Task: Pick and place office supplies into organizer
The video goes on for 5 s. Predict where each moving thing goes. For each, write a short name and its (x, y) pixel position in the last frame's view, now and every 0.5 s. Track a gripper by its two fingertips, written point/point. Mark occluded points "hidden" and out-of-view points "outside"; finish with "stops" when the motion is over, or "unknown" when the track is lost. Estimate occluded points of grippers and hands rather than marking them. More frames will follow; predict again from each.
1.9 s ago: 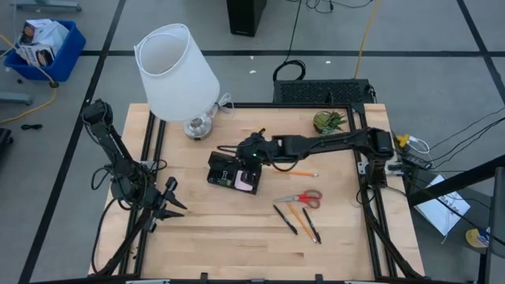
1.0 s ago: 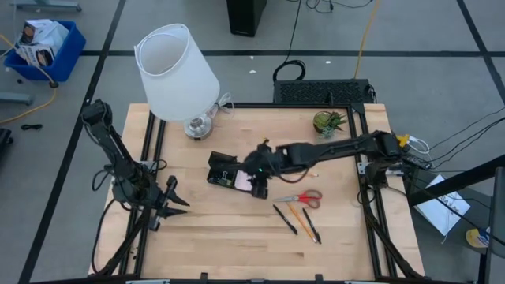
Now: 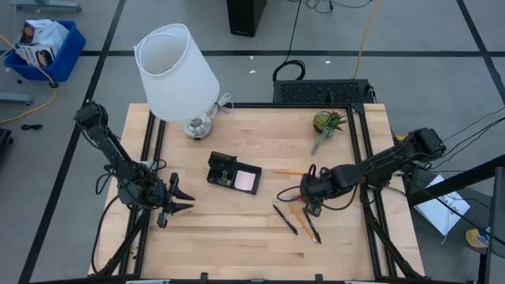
red-handled scissors: (302, 198) (303, 198) (303, 197) (304, 196) (297, 192) (281, 179) (262, 159) (248, 147) (242, 145) (234, 147) (230, 148)
robot's right gripper: (311, 198)/(314, 192) (318, 201)/(321, 195) (316, 203)/(319, 198) (322, 201)/(323, 198) (313, 196)/(314, 194) (296, 184)/(297, 181) (278, 158)/(279, 154) (263, 139)/(262, 137) (251, 135)/(249, 133) (238, 135)/(236, 135) (233, 138)/(230, 137)

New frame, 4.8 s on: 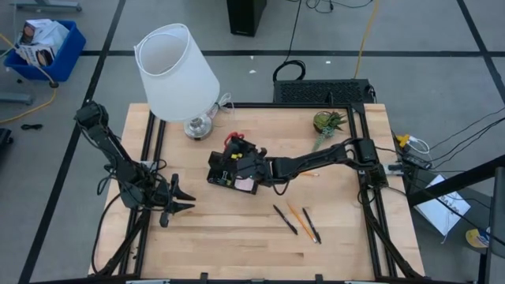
red-handled scissors: (232, 147) (228, 150) (222, 155) (215, 159) stops
robot's right gripper: (236, 138)/(233, 137) (233, 141)/(228, 140) (223, 159)/(218, 157) (239, 135)/(239, 129) (268, 134)/(272, 129) (282, 164)/(284, 158) (287, 171)/(289, 165) (280, 175)/(282, 166) (278, 172)/(280, 165) (279, 172)/(279, 168) (276, 170)/(276, 170)

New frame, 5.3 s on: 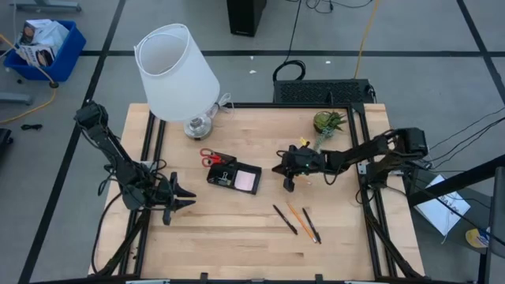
orange pencil: (294, 177) (288, 195) (287, 197) (287, 199) (288, 201) (290, 201) (289, 201) (287, 201) (286, 201) (287, 198) (287, 195)
robot's right gripper: (271, 170)/(271, 170) (271, 182)/(271, 181) (283, 207)/(283, 200) (282, 202)/(282, 195) (279, 205)/(279, 199) (281, 202)/(281, 199) (282, 201)/(282, 198) (278, 202)/(278, 199) (279, 202)/(279, 201) (275, 196)/(275, 195) (271, 189)/(271, 188)

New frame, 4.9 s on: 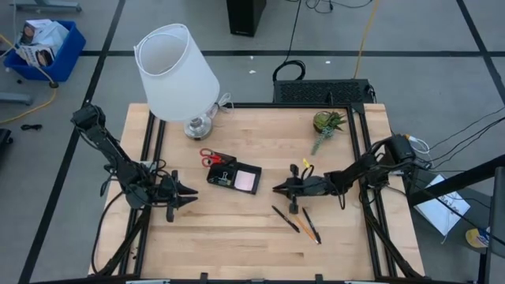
orange pencil: (289, 196) (274, 187) (249, 174) (226, 165) (219, 159) (218, 158) (211, 167) stops
robot's left gripper: (198, 193)/(198, 198) (198, 192)/(198, 198) (198, 192)/(198, 198) (198, 193)/(198, 198) (198, 193)/(198, 198) (198, 191)/(198, 196) (202, 175)/(203, 180) (196, 181)/(197, 186) (190, 182)/(191, 188) stops
robot's right gripper: (273, 190)/(273, 190) (262, 181)/(262, 180) (231, 171)/(231, 171) (208, 164)/(208, 163) (201, 153)/(201, 152) (200, 152)/(200, 151) (193, 167)/(193, 166) (196, 161)/(196, 160) (191, 157)/(191, 156) (188, 156)/(187, 155) (184, 166)/(184, 165)

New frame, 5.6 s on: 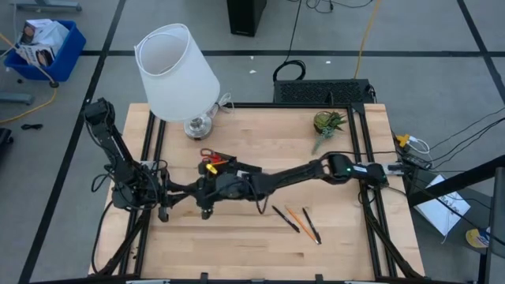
robot's right gripper: (182, 189)/(182, 188) (191, 177)/(193, 164) (195, 173)/(198, 161) (194, 168)/(196, 161) (198, 164)/(198, 163) (198, 162)/(198, 160) (213, 163)/(214, 160) (209, 171)/(215, 160) (241, 198)/(244, 187) (281, 226)/(285, 219) (290, 227)/(294, 221)

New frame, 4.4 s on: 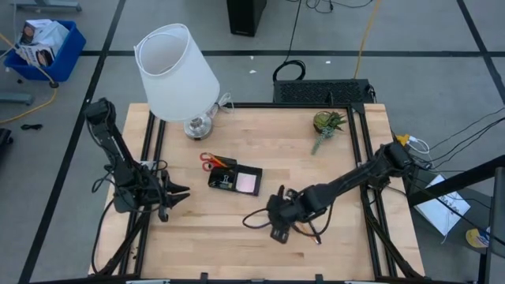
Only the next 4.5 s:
black pen: (286, 219) (284, 219) (283, 219) (281, 219) (279, 217) (271, 211) (247, 199) (226, 165) (219, 159) (218, 158)
robot's right gripper: (274, 224)/(277, 216) (290, 229)/(294, 224) (279, 218)/(282, 214) (272, 210)/(274, 205) (274, 209)/(275, 208) (262, 208)/(262, 207) (236, 197)/(237, 196) (220, 167)/(220, 166) (210, 152)/(210, 151) (209, 152)/(210, 149)

